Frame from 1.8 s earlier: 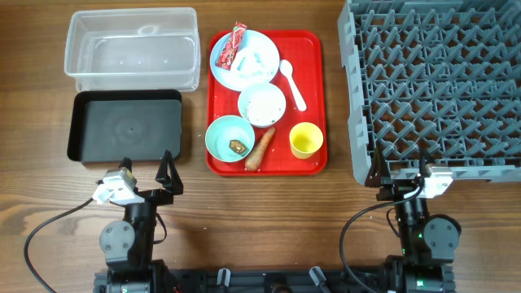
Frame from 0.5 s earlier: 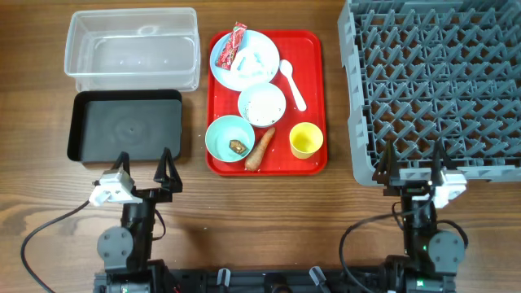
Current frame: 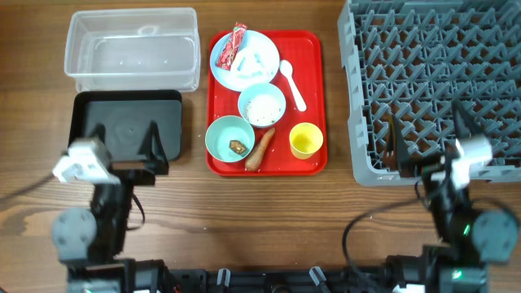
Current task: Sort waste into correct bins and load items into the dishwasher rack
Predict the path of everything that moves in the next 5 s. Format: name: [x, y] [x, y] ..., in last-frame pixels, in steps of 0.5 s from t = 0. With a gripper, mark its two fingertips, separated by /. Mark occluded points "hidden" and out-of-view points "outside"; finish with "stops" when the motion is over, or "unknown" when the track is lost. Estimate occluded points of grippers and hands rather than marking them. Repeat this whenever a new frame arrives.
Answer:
red candy wrapper: [231, 46] [231, 46] hidden hidden hidden [132, 63] hidden hidden [125, 62] stops
crumpled white napkin: [248, 62] [248, 62] hidden hidden [199, 15] [171, 41] [157, 60] stops
robot's left gripper: [105, 125]/[154, 124] [168, 4]/[213, 8] [234, 35]/[268, 43] [231, 55]/[263, 63] [242, 52]/[242, 52] [139, 14]/[141, 14] [129, 20]/[169, 12] [259, 66]/[293, 76] [281, 94]/[297, 96] [285, 98]/[290, 98] [285, 100]/[285, 100]
robot's right gripper: [392, 111]/[451, 96] [384, 47]/[434, 33] [367, 67]/[408, 64] [365, 72]/[405, 70] stops

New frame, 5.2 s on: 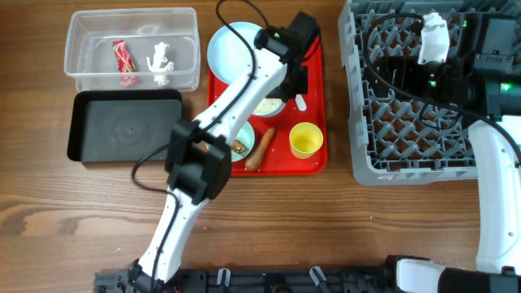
light blue plate: [242, 55] [242, 55] [242, 55] [242, 55] [242, 55] [242, 55] [242, 55] [242, 55] [243, 57] [250, 70] [255, 78]
light blue bowl: [262, 95] [135, 93] [134, 114] [127, 117] [117, 110] [114, 108] [113, 92] [208, 27] [242, 47] [252, 76] [255, 84]
white rice: [265, 101] [131, 98] [126, 123] [122, 134] stops
robot's left gripper: [289, 93]/[289, 93] [161, 79]/[161, 79] [145, 104]/[145, 104] [131, 103]/[131, 103] [112, 94]/[112, 94] [105, 93]/[105, 93] [106, 89]/[106, 89] [245, 21]/[245, 21] [268, 63]/[268, 63] [256, 80]/[276, 92] [244, 41]/[282, 59]

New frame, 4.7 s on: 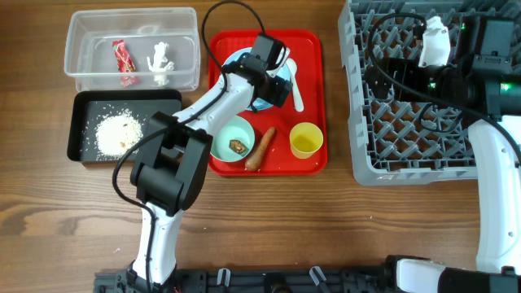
mint green bowl: [230, 138] [230, 138] [230, 139] [221, 137] [179, 121] [143, 111] [152, 110] [189, 115] [222, 120] [232, 133] [234, 135]
brown food scrap: [238, 146] [238, 146] [238, 146] hidden [194, 125] hidden hidden hidden [130, 133] stops
robot's left gripper: [252, 73]/[283, 90] [231, 78]/[269, 88] [246, 137]/[263, 136] [251, 141]/[252, 141] [177, 105]/[177, 105] [136, 107]/[136, 107] [121, 103]/[121, 103] [161, 100]/[161, 100] [247, 122]/[247, 122] [246, 134]/[259, 139] [240, 124]/[262, 131]
robot's right gripper: [366, 75]/[405, 77] [366, 73]/[405, 75] [366, 71]/[405, 74] [366, 72]/[405, 74] [367, 69]/[406, 71] [367, 68]/[406, 71] [367, 67]/[407, 69] [368, 66]/[407, 69] [368, 65]/[407, 69] [368, 65]/[407, 69] [349, 65]/[388, 66]

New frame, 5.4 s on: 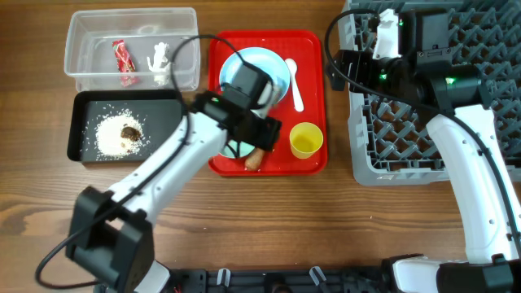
carrot: [260, 150] [260, 150] [258, 148] [261, 151] [264, 154] [267, 144] [211, 118] [165, 114] [153, 128] stops
robot's left gripper: [254, 129]/[277, 138] [260, 148]/[281, 160] [256, 145]/[277, 157] [262, 147]/[276, 155] [267, 152]/[276, 157] [270, 154]/[273, 155] [241, 102]/[244, 103] [143, 121]/[146, 119] [141, 141]/[155, 127] [181, 93]/[206, 86] [284, 121]/[306, 126]

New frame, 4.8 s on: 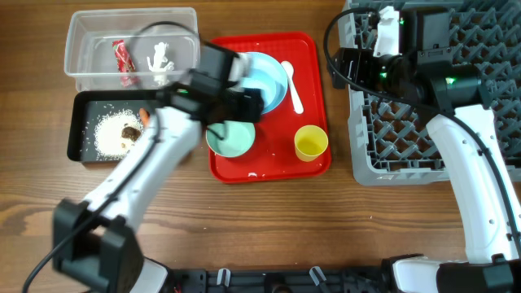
yellow cup: [311, 142] [308, 137] [306, 131] [260, 61] [257, 47] [263, 52] [263, 52] [273, 45] [341, 67] [398, 107] [400, 122]
robot's left gripper: [244, 103]/[269, 107] [285, 125]/[303, 127] [298, 137]/[298, 137] [233, 46]/[233, 46] [247, 56]/[247, 56] [251, 59]/[251, 59] [251, 58]/[251, 58] [251, 57]/[251, 56] [249, 55]/[250, 53] [219, 80]/[225, 77] [209, 80]/[216, 76]
robot's right gripper: [329, 64]/[369, 65] [329, 66]/[370, 67] [329, 63]/[370, 64] [299, 59]/[329, 46] [274, 62]/[279, 33] [265, 64]/[268, 45] [265, 64]/[267, 46] [271, 59]/[275, 43] [346, 62]/[360, 68] [401, 106]/[428, 119] [396, 110]/[423, 120]

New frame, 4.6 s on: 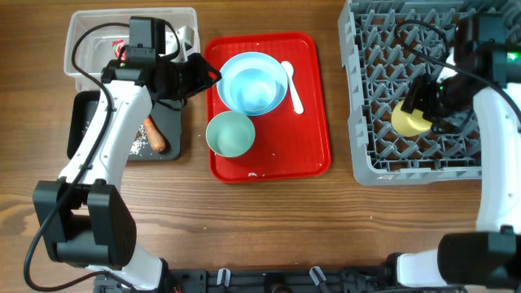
light blue bowl: [252, 89] [252, 89] [252, 89] [252, 89] [252, 89] [253, 88] [275, 71] [383, 2] hidden hidden [385, 26]
yellow cup: [411, 118] [396, 124] [380, 130] stops
robot's left gripper: [213, 79]/[220, 76] [208, 80]/[216, 77] [208, 83]/[216, 79] [205, 83]/[217, 78] [108, 85]/[140, 63] [96, 92]/[130, 68] stops
robot's right gripper: [404, 108]/[432, 120] [389, 109]/[415, 119] [373, 115]/[401, 123] [368, 62]/[397, 70] [275, 59]/[295, 62] [267, 79]/[281, 81] [273, 90]/[273, 90] outside outside outside [376, 19]/[401, 1]

